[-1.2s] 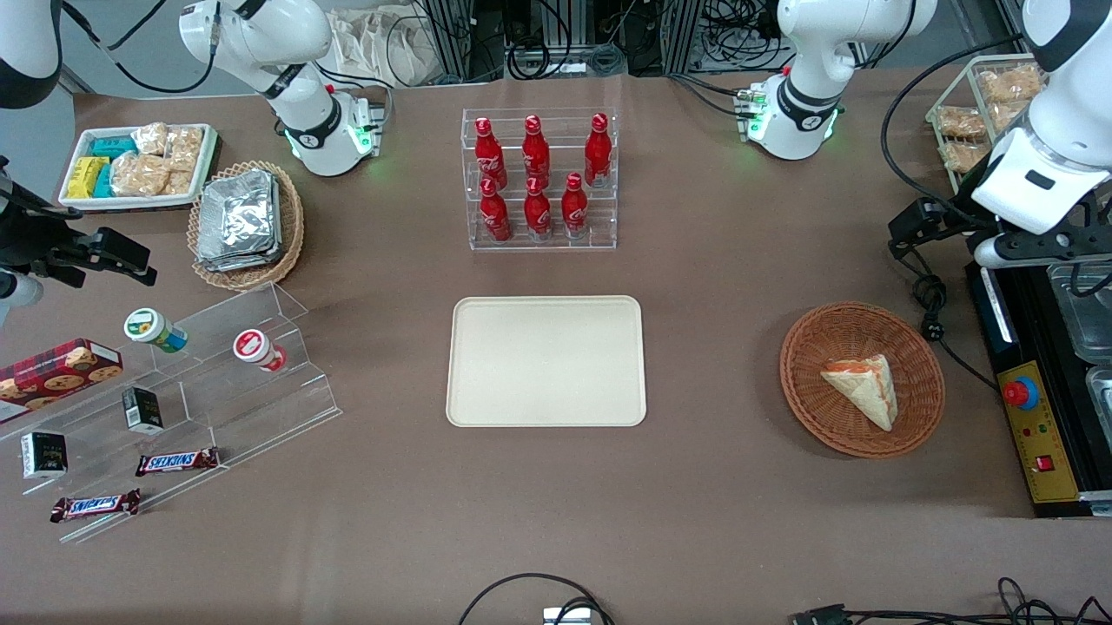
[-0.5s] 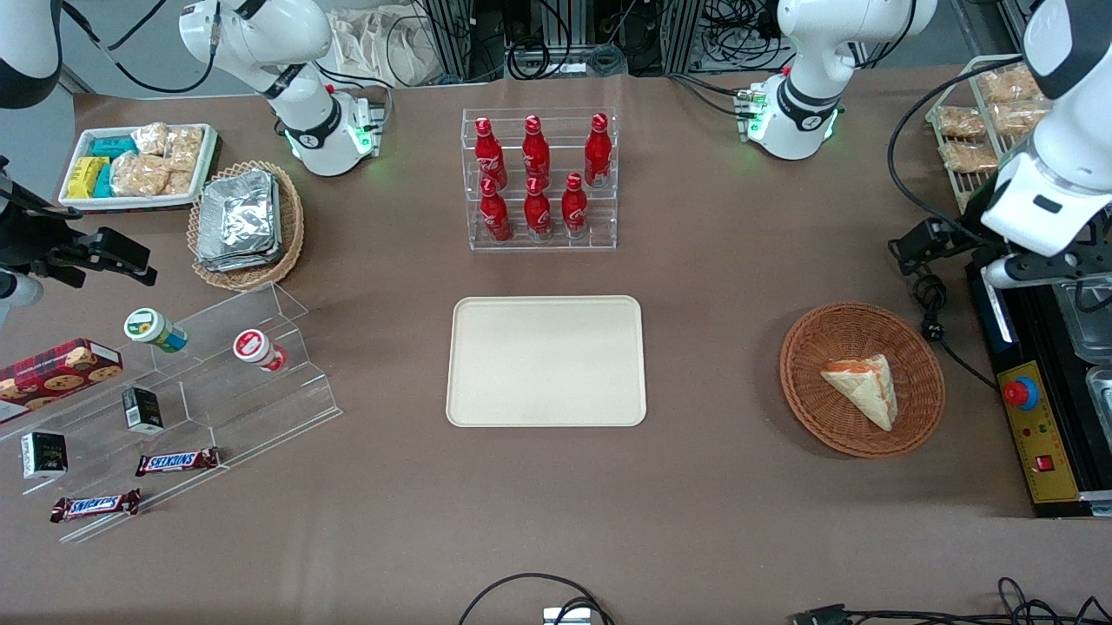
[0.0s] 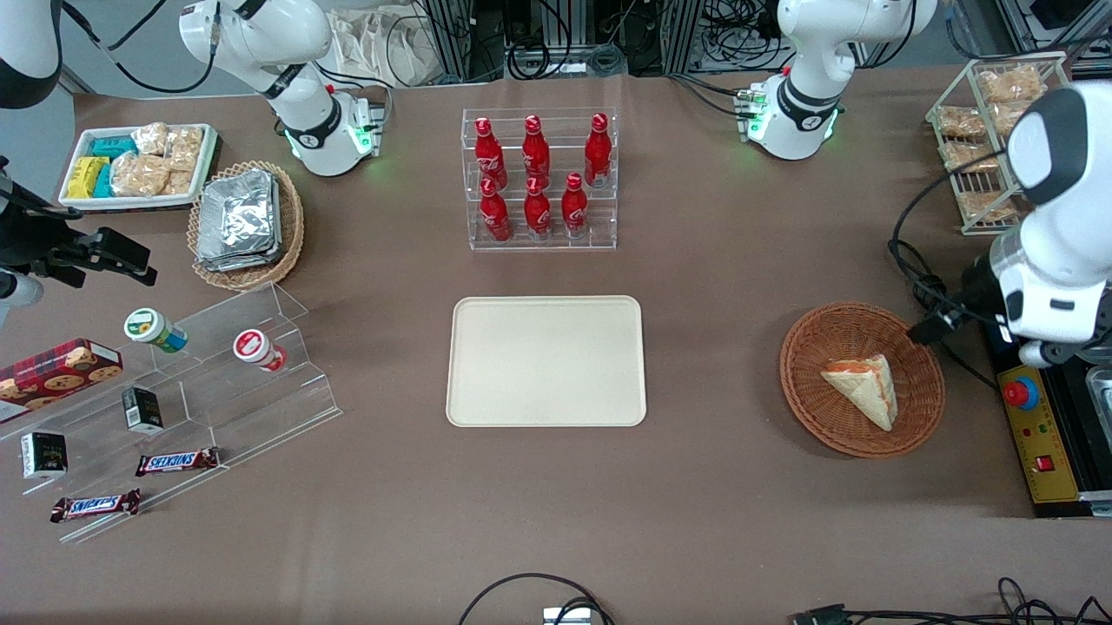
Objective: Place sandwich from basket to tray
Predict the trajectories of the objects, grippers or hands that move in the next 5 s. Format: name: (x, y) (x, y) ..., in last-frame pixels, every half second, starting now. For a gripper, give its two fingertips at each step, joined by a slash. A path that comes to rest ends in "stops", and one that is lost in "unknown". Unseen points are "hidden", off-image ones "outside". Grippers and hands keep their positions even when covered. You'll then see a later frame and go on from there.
triangular wrapped sandwich: (865, 387) (865, 387) (865, 387) (866, 388) (867, 390) (840, 389) (743, 383) (647, 377) (619, 384) stops
gripper: (914, 339)/(958, 304) (896, 386)/(932, 351) (869, 401)/(900, 367) (852, 397)/(875, 368) (856, 391)/(866, 381) (864, 366)/(876, 363) (785, 311)/(800, 313) (654, 336)/(666, 337) (622, 369)/(632, 369) (617, 372)/(627, 372) (612, 372)/(622, 372)

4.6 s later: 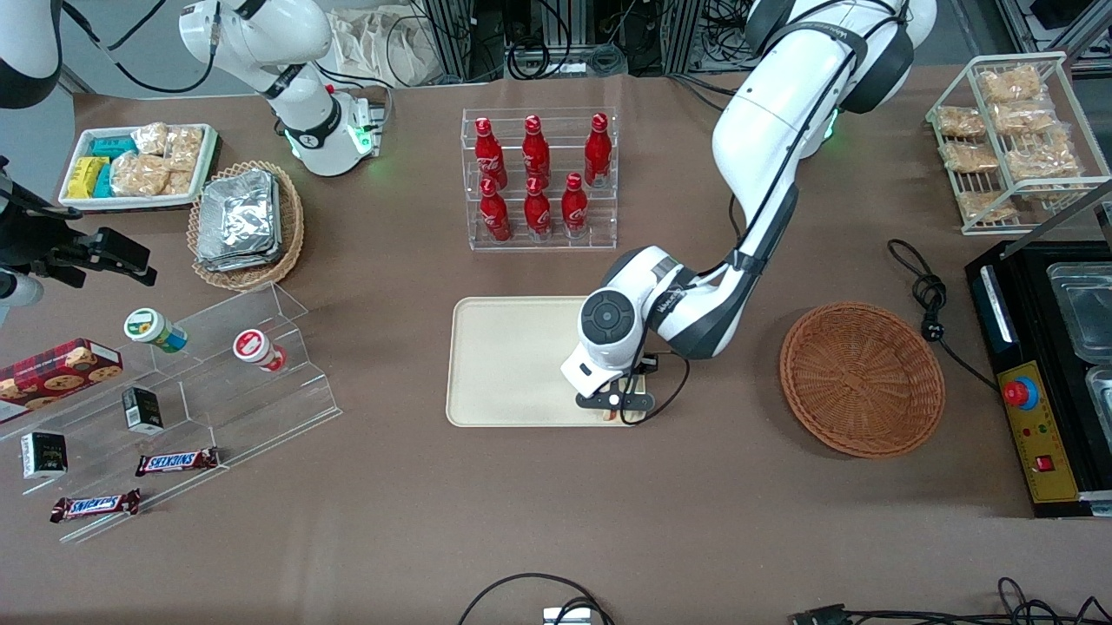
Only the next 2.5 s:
gripper: (616, 372)/(626, 372) (610, 373)/(622, 373) (593, 380)/(640, 380) (656, 390)/(712, 387) (827, 333)/(892, 324) (890, 258)/(958, 250)

